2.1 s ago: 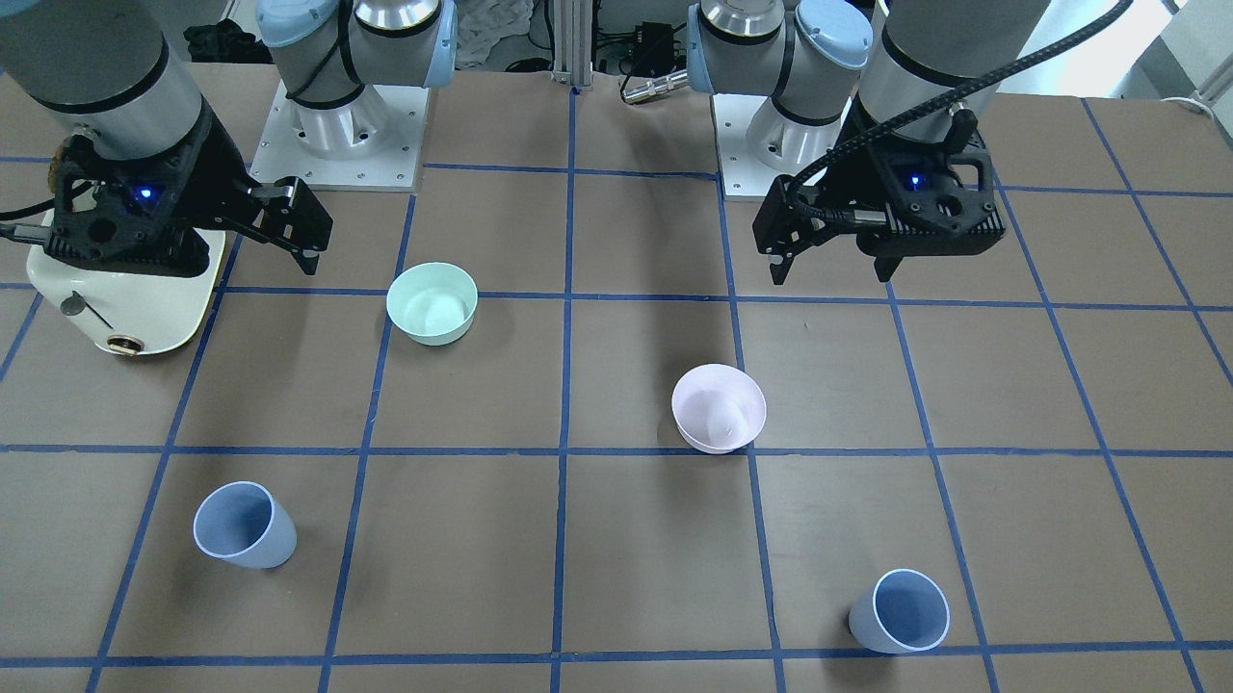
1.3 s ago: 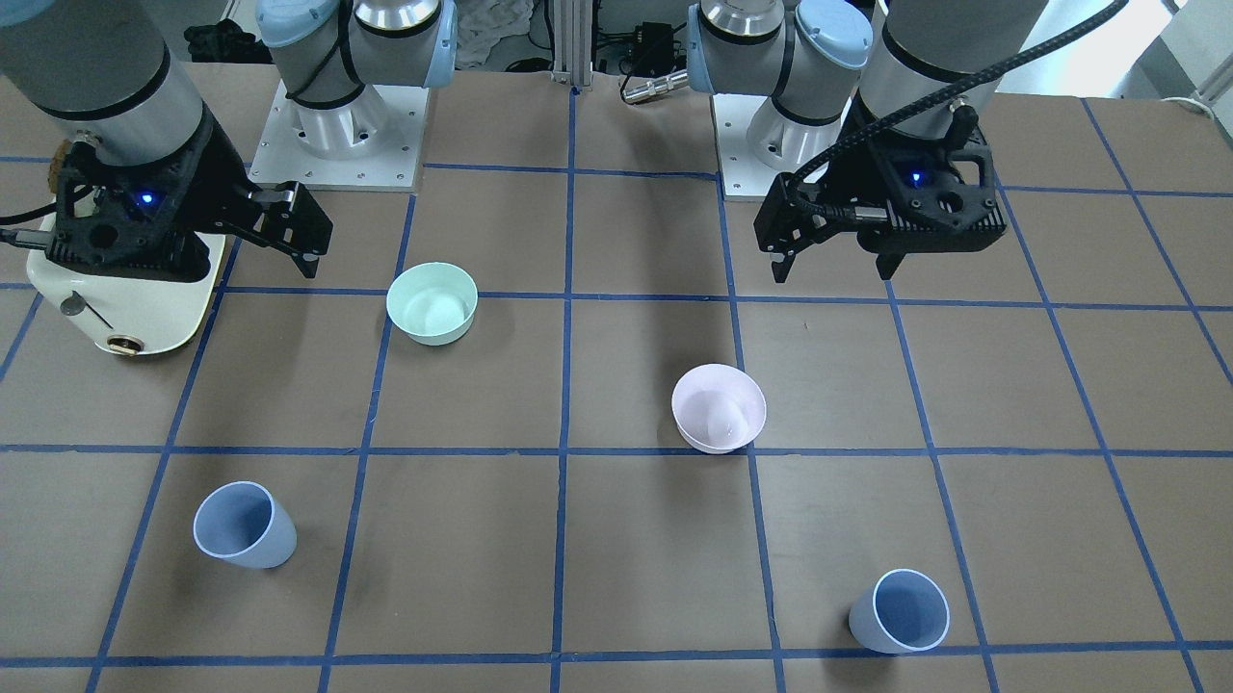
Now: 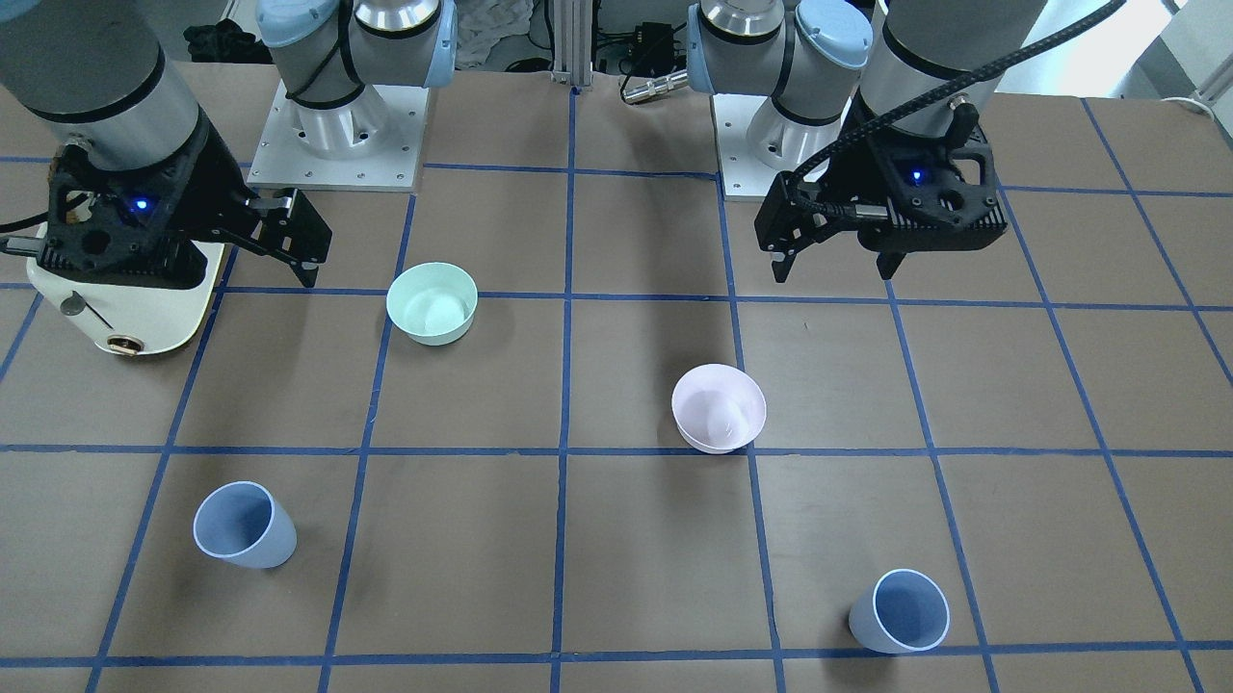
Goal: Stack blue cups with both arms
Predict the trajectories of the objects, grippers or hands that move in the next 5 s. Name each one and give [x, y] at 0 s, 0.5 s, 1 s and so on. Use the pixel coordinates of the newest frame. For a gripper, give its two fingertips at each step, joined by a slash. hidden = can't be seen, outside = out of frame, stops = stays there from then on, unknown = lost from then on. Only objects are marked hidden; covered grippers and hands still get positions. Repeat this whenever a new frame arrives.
blue cup: [900, 612] [900, 612] [900, 612] [900, 612] [900, 612] [900, 612] [883, 609] [845, 601] [798, 578] [722, 504] [645, 430]
robot's left gripper: [877, 271]/[781, 275] [876, 273]/[781, 277] [879, 315]/[783, 319] [886, 501]/[792, 509] [925, 617]/[834, 623] [918, 621]/[832, 623] [891, 610]/[831, 611] [864, 610]/[860, 610] [746, 567]/[743, 567] [569, 490]/[565, 490] [549, 420]/[546, 421]
robot's right gripper: [311, 279]/[209, 273] [311, 279]/[209, 273] [310, 283]/[209, 276] [312, 303]/[213, 297] [311, 304]/[212, 299] [308, 299]/[207, 293] [309, 300]/[207, 294] [305, 304]/[203, 299] [299, 312]/[196, 306] [294, 324]/[190, 324] [221, 384]/[117, 377]

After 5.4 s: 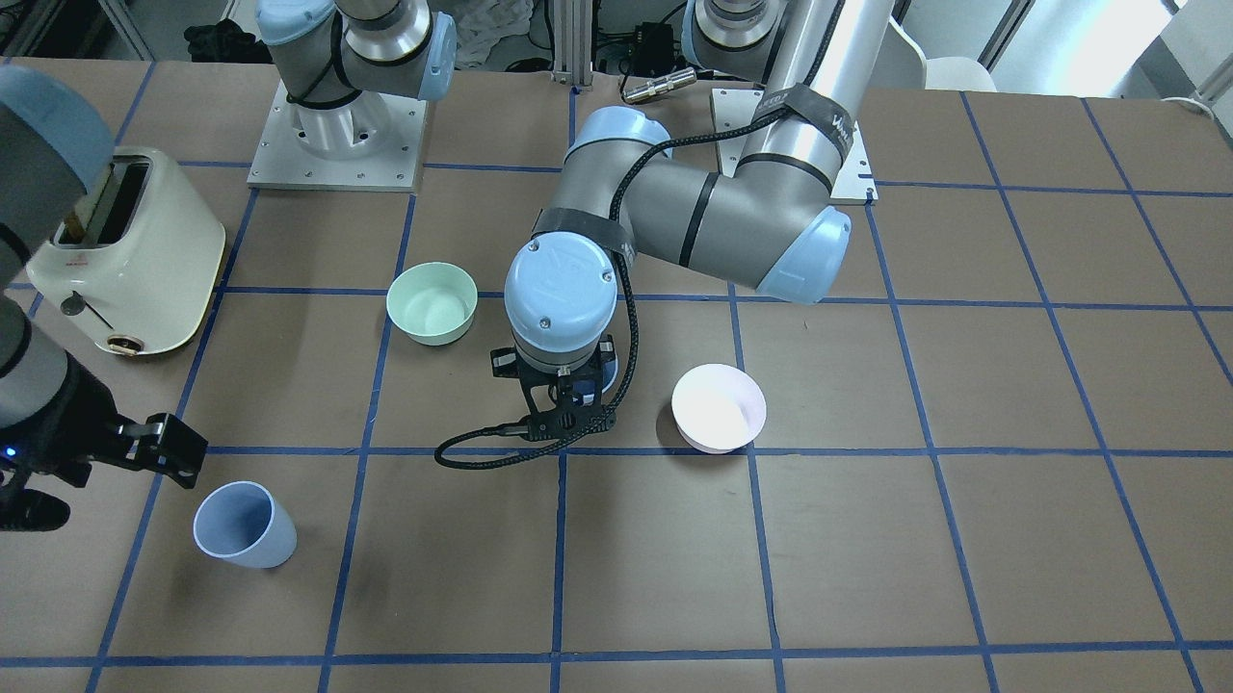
blue cup: [245, 526] [245, 526] [245, 525] [248, 517] [249, 508] [241, 487] [348, 432] [443, 379] [537, 327] [568, 311] [568, 312]
robot's left gripper: [554, 370]/[551, 370] [557, 360]/[554, 360] [552, 364]/[549, 364] [547, 373]/[543, 374] [577, 359]/[520, 366] [622, 348]/[541, 358] [741, 318]/[642, 312] [808, 299]/[712, 298] [843, 309]/[747, 311] stops
robot's right gripper: [192, 476]/[91, 475] [206, 512]/[116, 520] [233, 493]/[150, 501] [248, 500]/[194, 506] [220, 508]/[215, 508] [213, 485]/[209, 485] [306, 430]/[301, 431] [451, 353]/[446, 353] [529, 303]/[525, 303] stops

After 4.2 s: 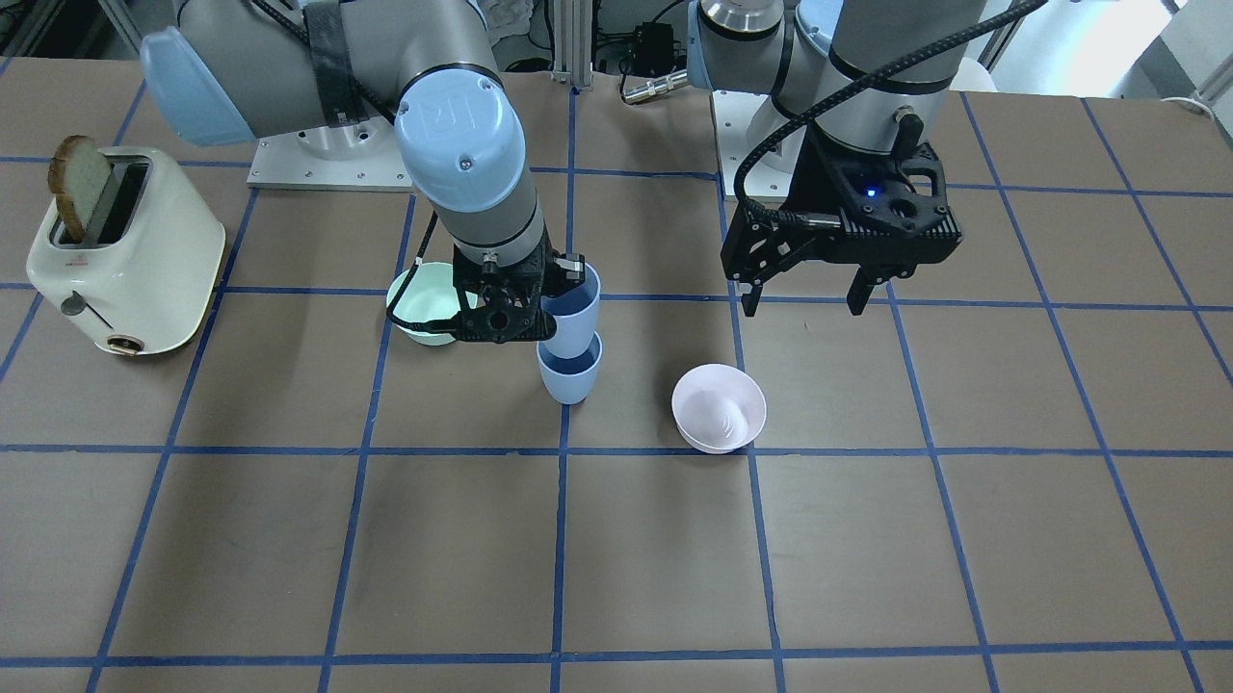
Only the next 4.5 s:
blue cup: [568, 310] [568, 311] [568, 315] [568, 323] [568, 331] stops
robot's right gripper: [534, 299]/[529, 299] [535, 297]/[531, 297] [537, 302]/[532, 302] [560, 313]/[514, 314] [522, 323]/[437, 320] [424, 299]/[331, 302] [349, 227]/[253, 230] [344, 191]/[248, 191] stops

